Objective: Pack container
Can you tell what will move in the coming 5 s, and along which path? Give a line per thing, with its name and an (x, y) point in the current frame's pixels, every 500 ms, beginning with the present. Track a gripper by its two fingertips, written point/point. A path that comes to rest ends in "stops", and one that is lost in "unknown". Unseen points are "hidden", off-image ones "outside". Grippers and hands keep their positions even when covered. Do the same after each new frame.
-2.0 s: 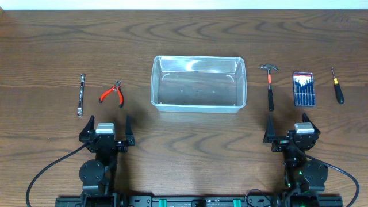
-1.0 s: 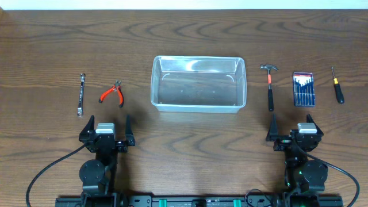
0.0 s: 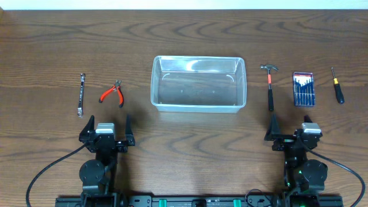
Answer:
robot's right gripper: (273, 114)/(303, 116) (275, 102)/(307, 105) (279, 81)/(311, 84) (269, 75)/(297, 76) (258, 76)/(285, 74) (258, 78)/(283, 76) (257, 78)/(282, 77) (254, 76)/(279, 76) (263, 76)/(281, 77) (270, 77)/(274, 77) (271, 77)/(272, 77)

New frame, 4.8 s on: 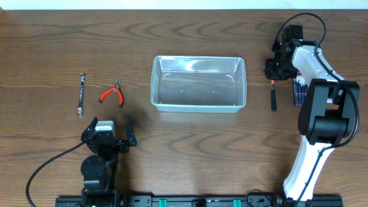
small claw hammer: (273, 88) (273, 88) (253, 78) (230, 75) (213, 94) (213, 99) stops
robot's right gripper: (271, 77)/(273, 77) (271, 77)/(272, 77) (269, 62)/(270, 62) (211, 70)/(212, 69) (200, 96)/(200, 95) (200, 103)/(200, 94) (199, 63)/(214, 41) (311, 53)/(345, 54) (297, 84)/(324, 84) (287, 91)/(312, 91) (287, 91)/(311, 91)

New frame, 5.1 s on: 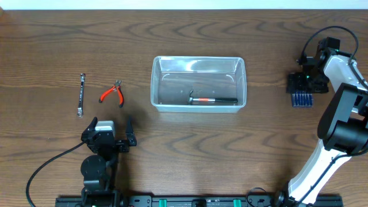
blue precision screwdriver set: (301, 90) (300, 90) (295, 71) (227, 47) (197, 78) (206, 86) stops
robot's right gripper: (289, 91)/(310, 91) (290, 91)/(308, 91) (285, 71)/(303, 69) (206, 63)/(215, 45) (196, 86)/(198, 68) (204, 94)/(206, 79) (204, 95)/(207, 79) (205, 94)/(208, 71) (288, 40)/(321, 25) (350, 64)/outside (337, 79)/(364, 78)

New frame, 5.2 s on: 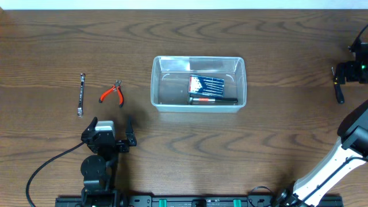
black and yellow screwdriver: (338, 86) (338, 86) (338, 86) (338, 86) (337, 86) (335, 85) (333, 78) (276, 34) (207, 61) (210, 74) (215, 76)
robot's right gripper: (336, 79)/(362, 79) (330, 87)/(355, 88) (326, 91)/(349, 92) (328, 90)/(347, 92) (332, 90)/(342, 91) (335, 90)/(339, 91) (334, 88)/(337, 89) (287, 20)/(290, 18) (206, 67)/(206, 64) (214, 77)/(214, 75) (219, 77)/(220, 71)

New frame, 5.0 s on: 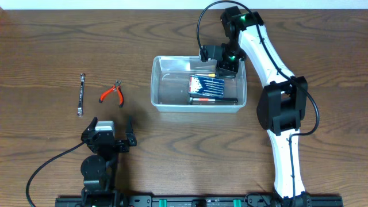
robot's left gripper: (98, 117)/(128, 117) (98, 120)/(128, 118) (88, 112)/(121, 106) (101, 88)/(130, 83) (105, 87)/(132, 83) (110, 91)/(135, 89) (112, 95)/(137, 93) (113, 97)/(138, 95) (120, 97)/(132, 96) (125, 97)/(126, 97) (124, 99)/(125, 99)
robot's right gripper: (219, 77)/(220, 71) (211, 65)/(216, 40) (304, 33)/(338, 25) (306, 38)/(339, 35) (299, 45)/(327, 44) (296, 47)/(324, 47) stops

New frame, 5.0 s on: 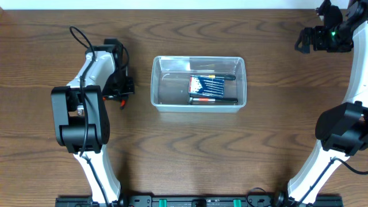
red-handled pliers: (114, 96) hidden hidden hidden (183, 86) stops
robot's left gripper: (124, 99)/(125, 99) (163, 68)/(163, 68) (186, 82)/(186, 83) (183, 93)/(184, 94) (175, 76)/(186, 94) (70, 47)/(104, 56) (55, 80)/(84, 78) (72, 97)/(97, 95) (74, 98)/(98, 97) (80, 98)/(92, 97) (85, 98)/(86, 97)
robot's right gripper: (296, 47)/(324, 47) (296, 47)/(324, 47) (296, 48)/(324, 47) (296, 48)/(324, 48) (296, 48)/(324, 48) (295, 50)/(323, 50) (290, 51)/(317, 50) (289, 53)/(317, 52) (289, 55)/(316, 54) stops

